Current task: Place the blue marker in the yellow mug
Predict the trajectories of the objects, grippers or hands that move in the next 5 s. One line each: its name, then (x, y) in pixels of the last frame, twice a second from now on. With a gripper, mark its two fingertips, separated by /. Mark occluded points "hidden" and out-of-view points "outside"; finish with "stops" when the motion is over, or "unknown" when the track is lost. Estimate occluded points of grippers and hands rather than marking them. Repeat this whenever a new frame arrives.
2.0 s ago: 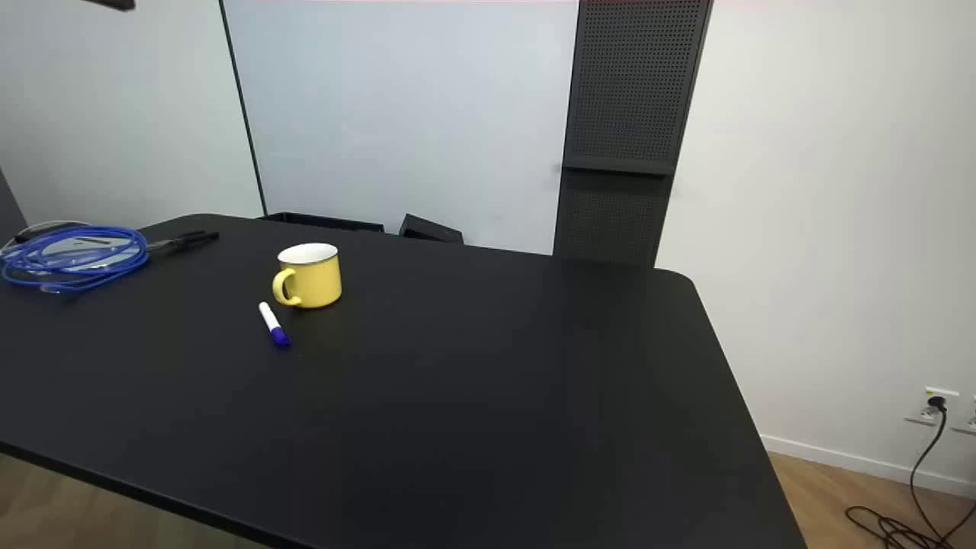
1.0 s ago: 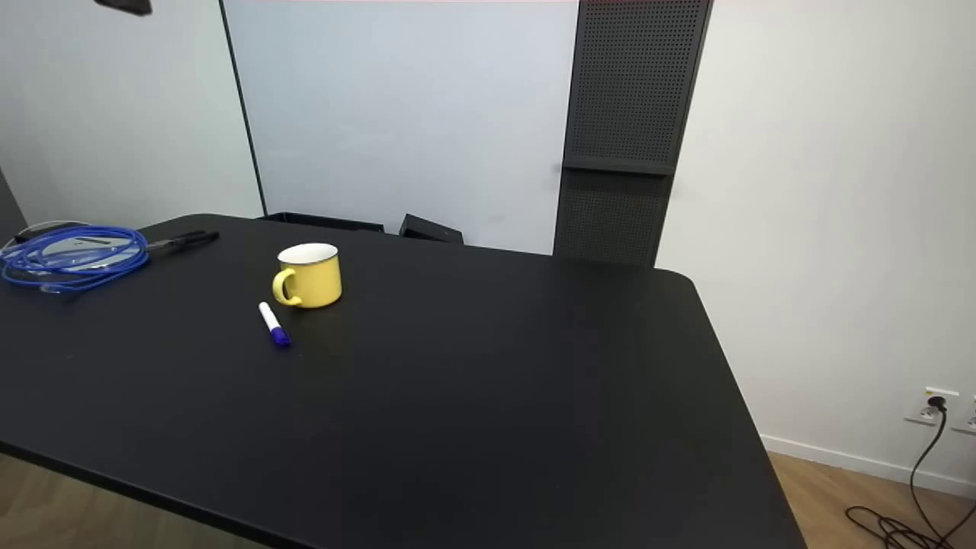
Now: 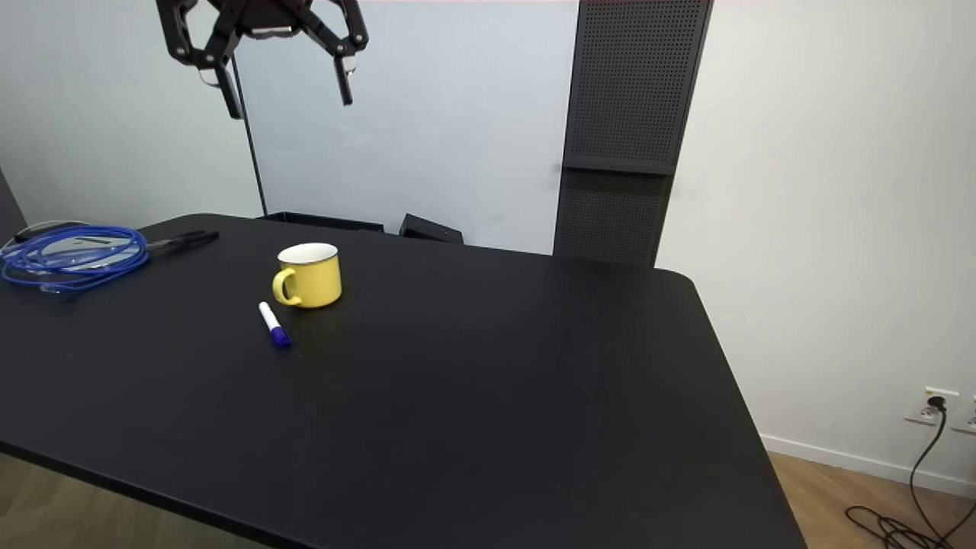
gripper: (344, 107)/(244, 119) (338, 128)/(244, 140) (319, 164)/(237, 178) (297, 223)/(221, 234) (302, 262)/(233, 278) (313, 287)/(247, 306) (311, 293)/(247, 314) (297, 314)/(234, 339) (291, 328)/(248, 345) (287, 335)/(275, 340) (291, 333)/(280, 338)

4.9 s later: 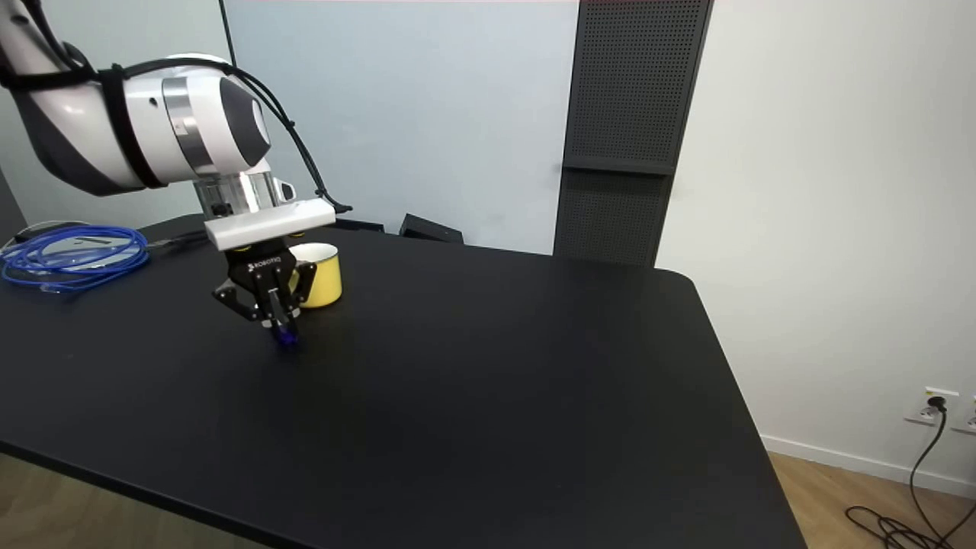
white marker with blue cap: (279, 325) (275, 302) (269, 274) (269, 224) (288, 213) (298, 220) (300, 225) (307, 231) (309, 242) (317, 255) (311, 257)
gripper: (291, 334)/(280, 338) (289, 327)/(277, 332) (278, 277)/(266, 282) (274, 214)/(261, 218) (305, 206)/(291, 210) (308, 215)/(295, 219) (306, 224)/(292, 228) (316, 221)/(304, 225) (317, 235)/(306, 239) (322, 237)/(293, 248) (333, 224)/(277, 245)

